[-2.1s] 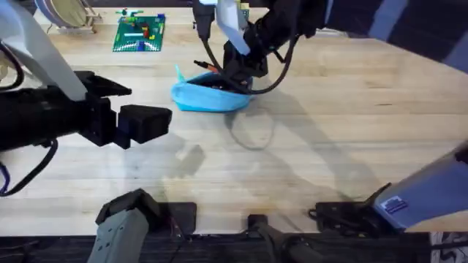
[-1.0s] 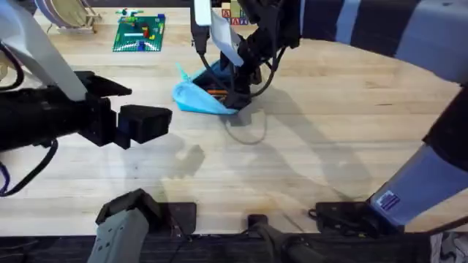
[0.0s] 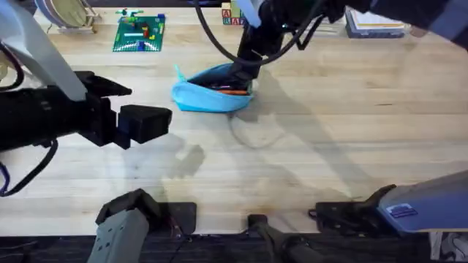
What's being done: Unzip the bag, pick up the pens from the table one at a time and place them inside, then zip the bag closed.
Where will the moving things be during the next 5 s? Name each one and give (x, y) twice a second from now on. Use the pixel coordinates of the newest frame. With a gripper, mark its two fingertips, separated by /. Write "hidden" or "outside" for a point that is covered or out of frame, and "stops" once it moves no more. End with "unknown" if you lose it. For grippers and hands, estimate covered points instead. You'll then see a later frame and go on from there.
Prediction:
robot's left gripper: (131, 90)/(169, 107) (131, 91)/(169, 107) (130, 93)/(168, 109) (131, 91)/(167, 110) (145, 87)/(169, 107) (137, 81)/(155, 101) (139, 73)/(153, 95) (137, 63)/(153, 85) stops
robot's right gripper: (230, 66)/(242, 28) (235, 53)/(257, 15) (237, 55)/(260, 19) (237, 55)/(260, 19) (237, 55)/(260, 19) (237, 55)/(260, 19) (237, 55)/(260, 19) (237, 55)/(260, 19) (234, 50)/(260, 17) (207, 47)/(234, 12) (186, 50)/(216, 18)

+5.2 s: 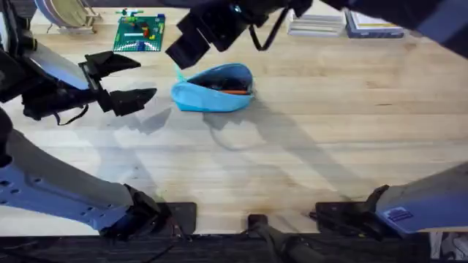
robot's right gripper: (181, 51)/(211, 21) (160, 54)/(193, 29) (160, 62)/(194, 41) (163, 71)/(194, 51) (163, 75)/(193, 57) (163, 77)/(192, 60) (170, 79)/(198, 61) (176, 79)/(196, 66) (184, 74)/(188, 71) (186, 72)/(186, 72) (180, 64)/(180, 64)

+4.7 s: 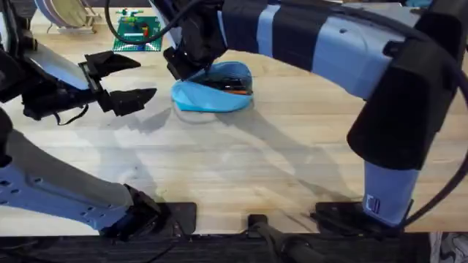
robot's left gripper: (138, 64)/(153, 85) (138, 64)/(153, 85) (138, 65)/(153, 86) (167, 58)/(178, 86) (177, 64)/(186, 87) (177, 63)/(186, 86) (182, 75)/(182, 75) stops
robot's right gripper: (184, 70)/(184, 70) (180, 64)/(180, 64) (180, 64)/(180, 64) (180, 64)/(180, 64) (180, 64)/(180, 64) (180, 64)/(180, 64) (179, 63)/(180, 63) (181, 64)/(181, 64) (189, 74)/(189, 74) (215, 75)/(215, 75) (240, 75)/(240, 75)

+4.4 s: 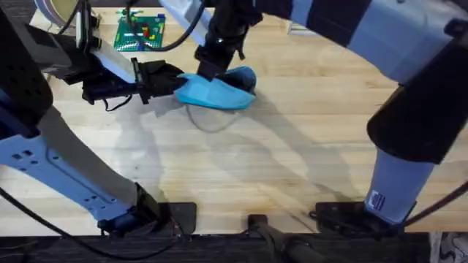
robot's right gripper: (209, 75)/(209, 75) (237, 75)/(237, 75) (247, 74)/(247, 74) (258, 74)/(258, 74) (265, 72)/(265, 72) (273, 81)/(273, 81) (302, 82)/(302, 82) (307, 83)/(308, 83) (315, 50)/(315, 50) (330, 54)/(334, 50) (331, 73)/(369, 41)

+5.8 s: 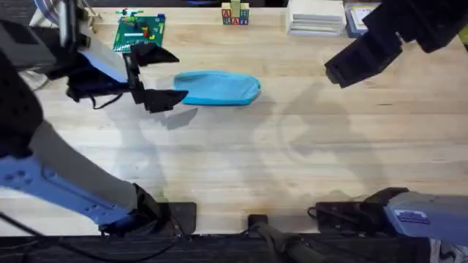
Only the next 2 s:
robot's left gripper: (177, 60)/(186, 88) (173, 52)/(184, 88) (158, 47)/(175, 86) (147, 60)/(171, 92) (133, 69)/(167, 93)
robot's right gripper: (331, 73)/(369, 41) (328, 74)/(365, 43) (330, 76)/(370, 44) (316, 101)/(352, 75) (305, 108)/(339, 88)

